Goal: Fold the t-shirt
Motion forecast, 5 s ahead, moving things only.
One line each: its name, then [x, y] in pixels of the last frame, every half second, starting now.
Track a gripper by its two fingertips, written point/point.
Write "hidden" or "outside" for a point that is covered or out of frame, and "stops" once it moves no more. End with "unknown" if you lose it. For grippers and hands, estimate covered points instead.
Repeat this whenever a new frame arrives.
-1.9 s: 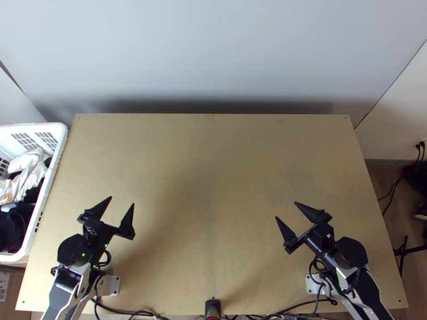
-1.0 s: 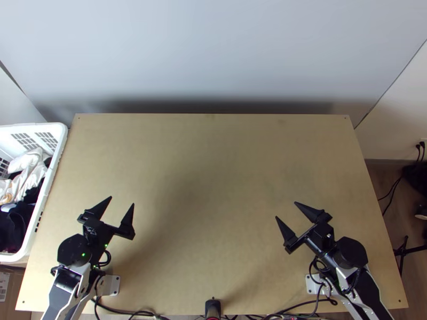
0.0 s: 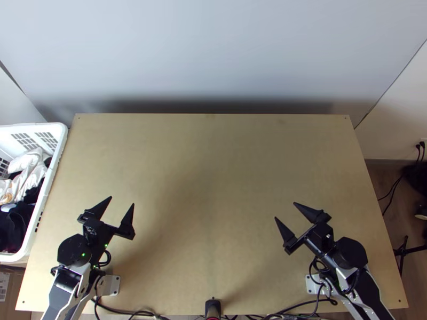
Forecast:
robot's left gripper: [114, 199]/[137, 207] [114, 199]/[137, 207] [115, 199]/[137, 207] [118, 200]/[140, 208] [114, 199]/[136, 205] [81, 191]/[107, 187] [29, 170]/[51, 152] outside/[8, 162] outside outside outside
robot's right gripper: [273, 219]/[293, 203] [286, 205]/[310, 193] [289, 185]/[315, 178] [300, 181]/[326, 184] [306, 180]/[333, 184] [304, 193]/[330, 189] [304, 198]/[330, 193] [301, 203]/[327, 197] [300, 204]/[326, 197] [301, 205]/[327, 199] [304, 206]/[330, 202]

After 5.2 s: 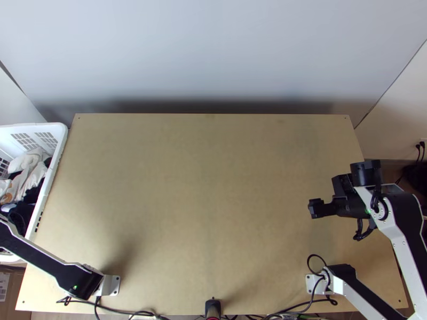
white printed t-shirt: [20, 176] [20, 176] [20, 176] [20, 176] [20, 176] [20, 176] [19, 176] [23, 145] [53, 133] [101, 154] [149, 175]
robot's left gripper: outside outside outside outside outside outside outside outside [20, 46]/[20, 46] [113, 68]/[113, 68] [192, 108]/[192, 108]
robot's right gripper: [306, 207]/[332, 203] [308, 212]/[334, 209] [309, 215]/[335, 213] [309, 218]/[335, 216] [309, 218]/[335, 216] [309, 217]/[335, 215] [309, 212]/[334, 210] [308, 210]/[334, 208] [310, 216]/[336, 214] [310, 219]/[337, 217] [315, 215]/[342, 212]

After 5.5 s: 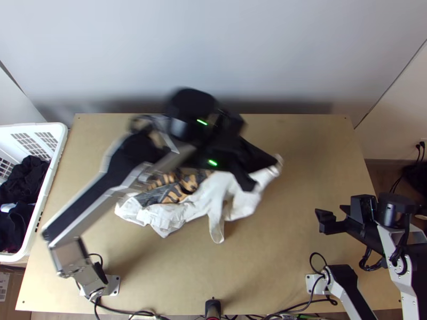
white printed t-shirt: [197, 196] [202, 201] [207, 206] [207, 206] [207, 206] [207, 206] [207, 206] [207, 206] [207, 206] [209, 203] [214, 196]
robot's left gripper: [282, 165]/[282, 165] [269, 154]/[286, 175] [164, 121]/[185, 132] [106, 151]/[129, 156] [90, 168]/[114, 169] [86, 177]/[109, 177] [85, 184]/[108, 182] [85, 189]/[108, 187] [86, 189]/[108, 187] [88, 185]/[110, 183] [100, 181]/[121, 180]
robot's right gripper: [313, 210]/[340, 206] [305, 204]/[331, 197] [289, 190]/[313, 179] [256, 197]/[275, 179] [207, 217]/[221, 192] [170, 230]/[181, 204] [151, 230]/[161, 205] [145, 227]/[153, 203] [154, 207]/[154, 205] [172, 176]/[172, 176] [208, 145]/[208, 145]

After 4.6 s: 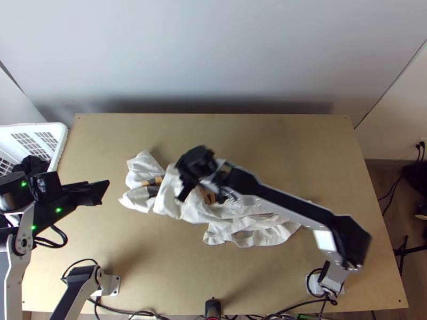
white printed t-shirt: [209, 202] [215, 194] [222, 189] [224, 187] [225, 187] [220, 181] [214, 175] [207, 168] [176, 141] [127, 134] [109, 160]
robot's left gripper: [89, 184]/[111, 183] [104, 180]/[125, 180] [127, 179]/[147, 183] [139, 172]/[158, 179] [140, 155]/[159, 162] [138, 162]/[156, 168] [147, 168]/[149, 168] [136, 131]/[136, 131] [71, 79]/[71, 79] outside outside
robot's right gripper: [178, 168]/[178, 168] [216, 139]/[217, 139] [247, 122]/[247, 121] [255, 121]/[255, 121] [261, 123]/[262, 123] [265, 124]/[265, 124] [268, 123]/[268, 123] [274, 115]/[275, 114] [271, 96]/[272, 96] [243, 86]/[244, 85] [198, 94]/[199, 93]

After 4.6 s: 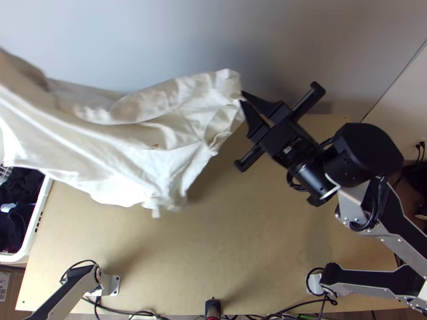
white printed t-shirt: [117, 133] [107, 167] [150, 157] [189, 165] [210, 178] [215, 182] stops
robot's left gripper: outside outside [36, 30]/[36, 30] [182, 58]/[182, 58] [250, 83]/[250, 83] [234, 92]/[254, 107] [193, 141]/[213, 161] [158, 199]/[173, 221] [162, 230]/[169, 255] [171, 237]/[174, 263] [177, 240]/[179, 263]
robot's right gripper: [233, 87]/[234, 87] [196, 97]/[197, 96] [239, 113]/[239, 112] [282, 140]/[282, 139] [304, 162]/[305, 162] [309, 172]/[310, 171] [308, 169]/[309, 168] [305, 172]/[306, 172] [303, 169]/[303, 169] [308, 167]/[308, 167] [310, 168]/[311, 168]

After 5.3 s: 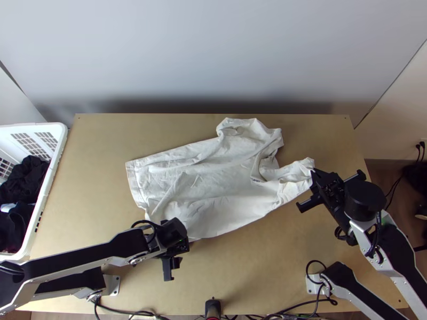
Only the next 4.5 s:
white printed t-shirt: [216, 184] [217, 181] [219, 174] [229, 157] [210, 143] [202, 150] [198, 155] [204, 148] [206, 178] [221, 201]
robot's left gripper: [179, 246]/[181, 260] [184, 248]/[184, 248] [176, 202]/[176, 202] [136, 142]/[136, 142] [88, 93]/[88, 93] [22, 50]/[22, 50] outside outside outside [28, 131]/[28, 131]
robot's right gripper: [310, 168]/[311, 168] [311, 168]/[311, 167] [315, 162]/[315, 162] [337, 138]/[337, 137] [380, 101]/[381, 101] outside outside outside outside outside

